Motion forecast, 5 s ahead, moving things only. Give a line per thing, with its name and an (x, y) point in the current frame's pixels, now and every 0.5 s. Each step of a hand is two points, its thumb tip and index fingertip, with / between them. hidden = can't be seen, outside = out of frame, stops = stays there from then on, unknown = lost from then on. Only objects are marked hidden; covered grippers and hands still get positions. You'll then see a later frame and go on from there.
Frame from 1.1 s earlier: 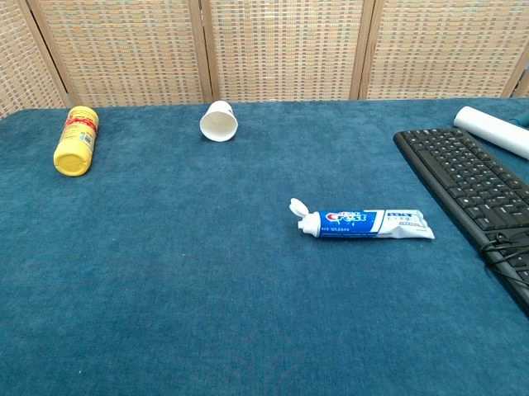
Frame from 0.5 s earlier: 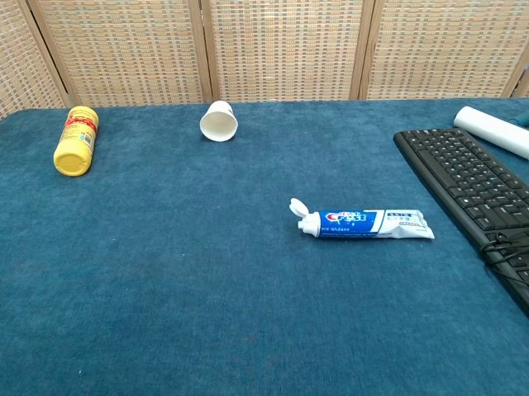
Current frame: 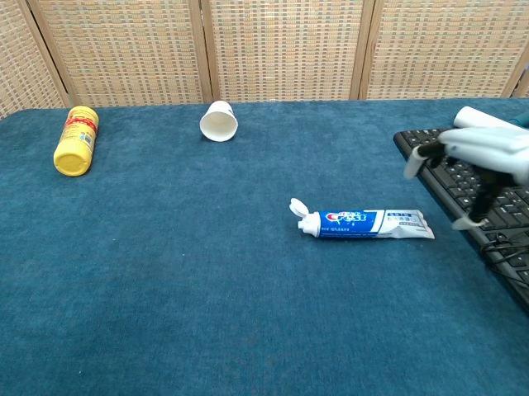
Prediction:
blue and white toothpaste tube: (365, 224) (365, 224) (364, 224) (362, 226) (345, 204) (307, 167) (265, 149) (249, 143) (239, 144) (239, 136) (244, 125)
left robot hand: outside outside outside outside outside (28, 84)/(25, 0) (156, 37)/(153, 0) (238, 38)/(228, 3) (272, 44)/(255, 11) (262, 41)/(245, 15) (240, 34)/(226, 20)
right robot hand: (455, 226)/(408, 175) (411, 241)/(371, 199) (400, 238)/(367, 206) (387, 236)/(358, 210) (369, 215)/(345, 188) (328, 177)/(308, 152) (287, 162)/(270, 135) (272, 156)/(256, 129) (261, 159)/(244, 129) (261, 149)/(245, 119) (268, 139)/(250, 107)

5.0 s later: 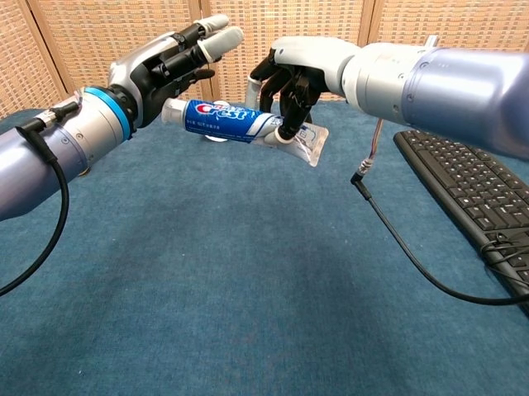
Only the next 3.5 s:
blue and white toothpaste tube: (244, 125) (243, 109) (246, 114) (236, 113) (241, 107) (292, 144) (301, 212) (309, 223)
left robot hand: (240, 34)/(226, 20) (226, 28)/(217, 22) (222, 10)/(218, 18) (229, 9)/(226, 28) (219, 9)/(218, 26) (102, 7)/(115, 0) (56, 35)/(53, 0) outside
right robot hand: (268, 139)/(250, 107) (267, 124)/(251, 92) (269, 127)/(251, 96) (265, 125)/(247, 94) (269, 124)/(253, 90) (323, 149)/(302, 111) (363, 183)/(319, 100) (416, 155)/(359, 56)

